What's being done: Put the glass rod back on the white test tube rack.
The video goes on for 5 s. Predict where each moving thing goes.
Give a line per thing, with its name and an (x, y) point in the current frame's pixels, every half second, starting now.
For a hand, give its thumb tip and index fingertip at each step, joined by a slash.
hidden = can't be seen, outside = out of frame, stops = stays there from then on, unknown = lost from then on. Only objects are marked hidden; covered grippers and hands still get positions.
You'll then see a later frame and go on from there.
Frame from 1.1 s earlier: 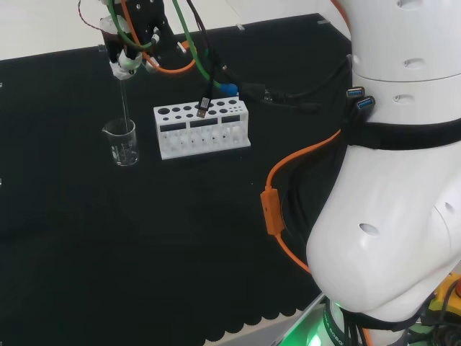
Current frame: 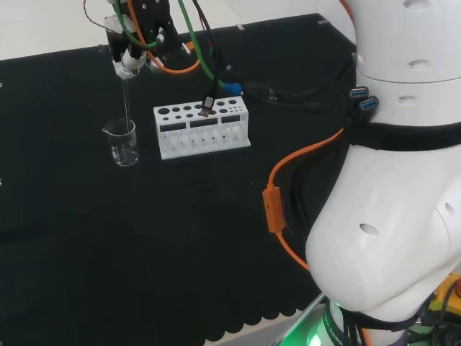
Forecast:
clear glass rod: (126, 97) (122, 94) (120, 86) (120, 75) (126, 65) (140, 59) (156, 55) (167, 55) (173, 57) (177, 62) (177, 69)
five-fingered robot hand: (126, 76)/(121, 73) (122, 72)/(117, 69) (120, 65)/(115, 62) (120, 53)/(115, 50) (126, 43)/(121, 40) (140, 36)/(135, 33) (157, 32)/(152, 30) (168, 34)/(163, 31) (174, 36)/(169, 33) (179, 41)/(174, 38) (178, 48)/(173, 45)

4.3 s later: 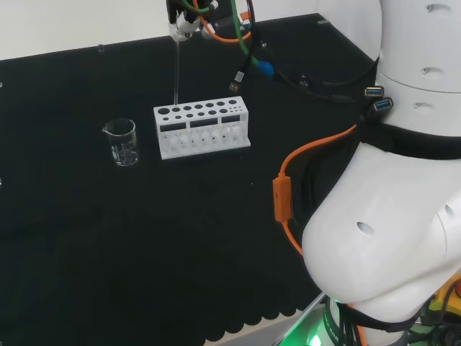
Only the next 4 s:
clear glass rod: (177, 59) (177, 66) (177, 73) (177, 80) (179, 86) (180, 93) (181, 97) stops
five-fingered robot hand: (179, 38)/(174, 35) (178, 45)/(173, 42) (178, 52)/(173, 49) (177, 59)/(174, 55) (175, 67)/(177, 59) (172, 75)/(181, 64) (162, 74)/(184, 61) (153, 42)/(175, 26) (156, 38)/(180, 22)

